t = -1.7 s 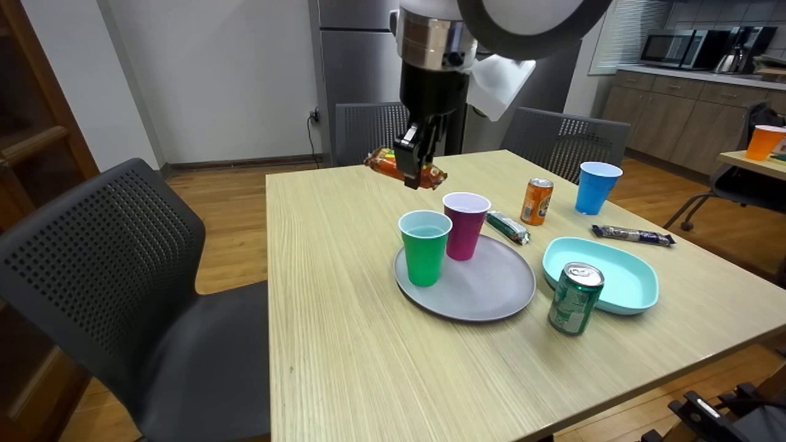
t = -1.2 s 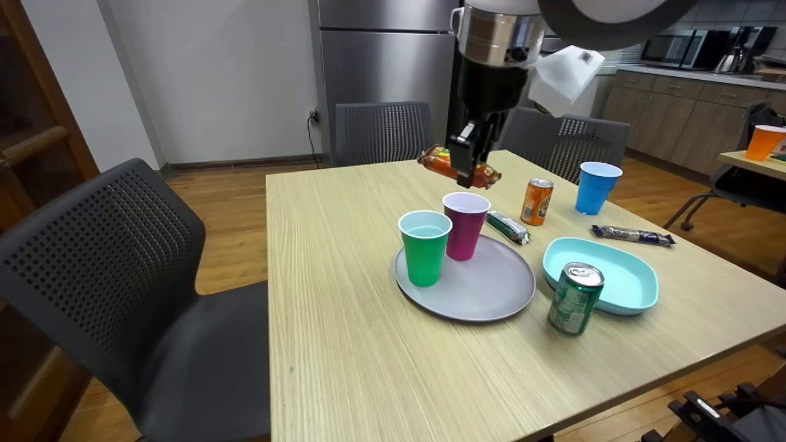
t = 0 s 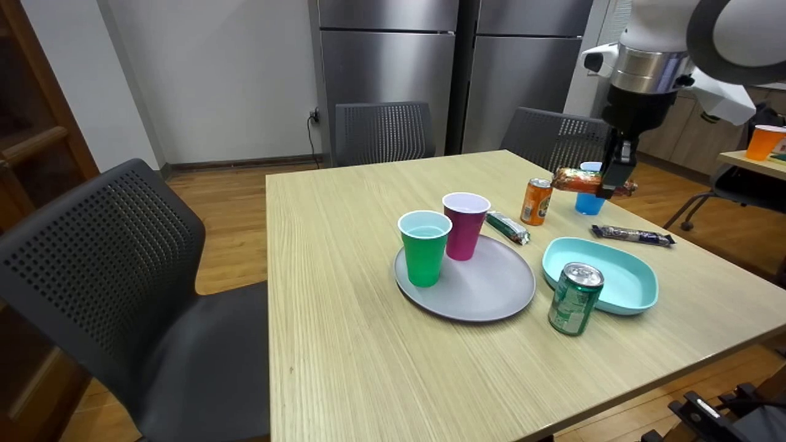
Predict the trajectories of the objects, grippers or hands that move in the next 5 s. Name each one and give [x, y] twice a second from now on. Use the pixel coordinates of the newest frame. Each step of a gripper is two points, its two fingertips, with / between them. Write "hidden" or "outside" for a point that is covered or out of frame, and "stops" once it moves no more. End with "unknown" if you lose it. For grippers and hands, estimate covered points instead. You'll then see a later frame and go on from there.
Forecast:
orange-wrapped snack bar: [593, 183] [598, 211] [593, 226] [587, 241] [582, 254] [582, 256] [593, 267] [607, 279] [608, 283] stops
gripper: [601, 181]/[603, 196] [607, 209]/[607, 223] [601, 236]/[601, 249] [594, 248]/[593, 261] [592, 254]/[591, 268] [590, 256]/[589, 269] [602, 268]/[603, 282] [615, 274]/[617, 291] [621, 252]/[625, 286] [629, 235]/[628, 268] [643, 220]/[637, 250]

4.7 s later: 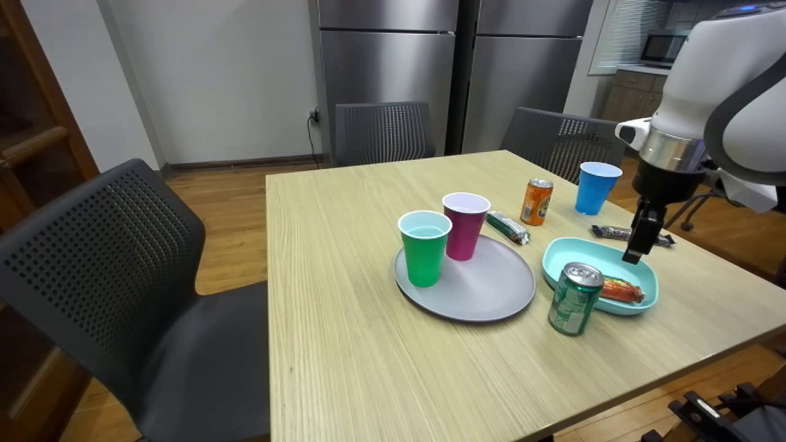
gripper: [635, 229]/[631, 260] [643, 220]/[636, 249] [643, 220]/[636, 250] [625, 219]/[611, 244] [589, 203]/[569, 223] [570, 197]/[548, 213] [550, 200]/[528, 215] [545, 204]/[524, 219] [545, 205]/[524, 220] [534, 212]/[511, 225] [527, 214]/[503, 225]

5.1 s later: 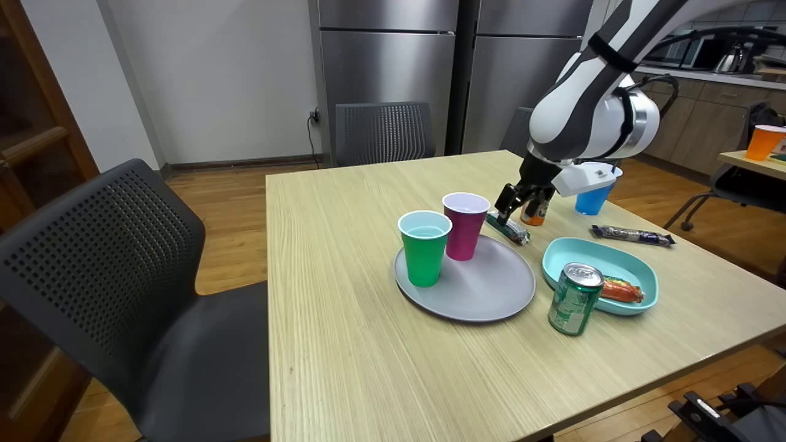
green and silver snack bar: [506, 226] [506, 226] [506, 226] [505, 227] [505, 226] [506, 224] [523, 224] [547, 235] [562, 241] [577, 246] [591, 250]
gripper: [527, 215]/[502, 225] [525, 219]/[500, 229] [524, 222]/[499, 232] [516, 228]/[503, 233] [514, 228]/[503, 232] [517, 223]/[506, 227] [534, 223]/[524, 228] [561, 234]/[554, 242] [579, 244]/[574, 252] [588, 248]/[586, 258] [603, 246]/[602, 255]

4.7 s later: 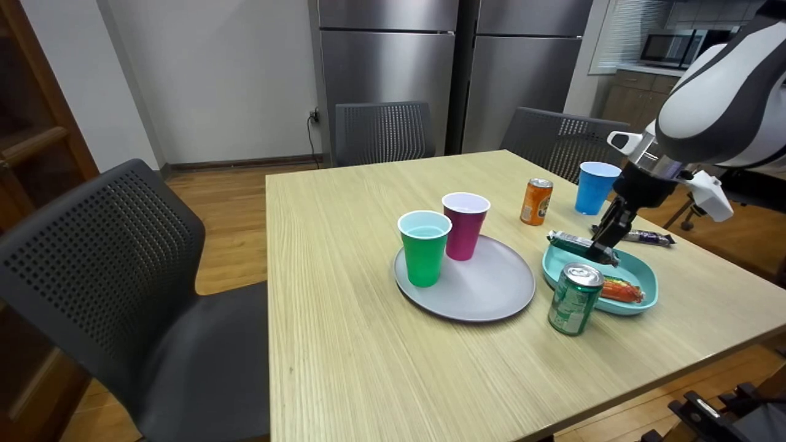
green and silver snack bar: [582, 248] [595, 252] [608, 255] [606, 260] [604, 266] stops
gripper: [593, 246]/[592, 256] [608, 248]/[608, 257] [617, 252]/[618, 262] [611, 252]/[612, 262] [610, 258]/[612, 271] [610, 245]/[611, 269] [613, 225]/[604, 244] [629, 206]/[612, 222] [634, 210]/[617, 225] stops

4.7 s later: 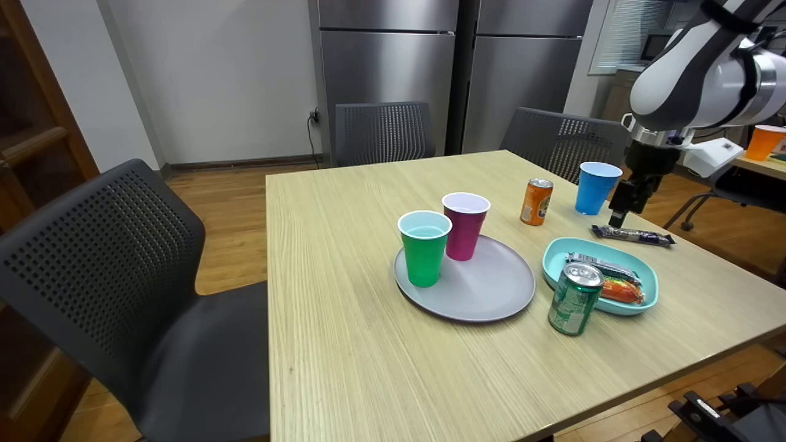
dark purple snack bar: [632, 235] [632, 235] [632, 235] [632, 235] [632, 235] [632, 235] [632, 235] [634, 235] [637, 235] [645, 233] [655, 233]
gripper: [633, 212]/[617, 226] [637, 212]/[621, 227] [646, 211]/[636, 229] [637, 216]/[639, 235] [630, 220]/[636, 239] [628, 222]/[634, 241] [628, 222]/[634, 242] [626, 228]/[632, 244] [627, 234]/[630, 239] [639, 232]/[641, 236] [650, 232]/[653, 237]

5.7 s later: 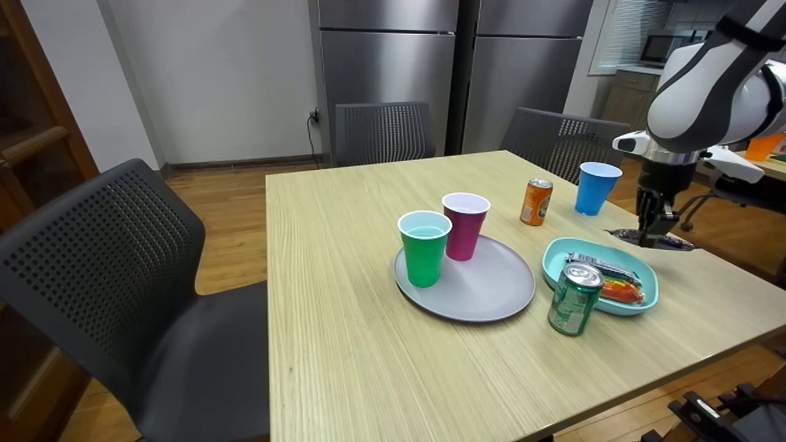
dark purple snack bar: [652, 241] [639, 246] [613, 248] [604, 255] [598, 259] stops
gripper: [643, 240]/[647, 245] [628, 246]/[633, 252] [602, 249]/[608, 255] [592, 249]/[601, 259] [585, 235]/[608, 259] [593, 217]/[617, 245] [603, 193]/[621, 220] [605, 190]/[623, 216] [604, 184]/[620, 211] [597, 160]/[608, 186] [595, 146]/[599, 170]

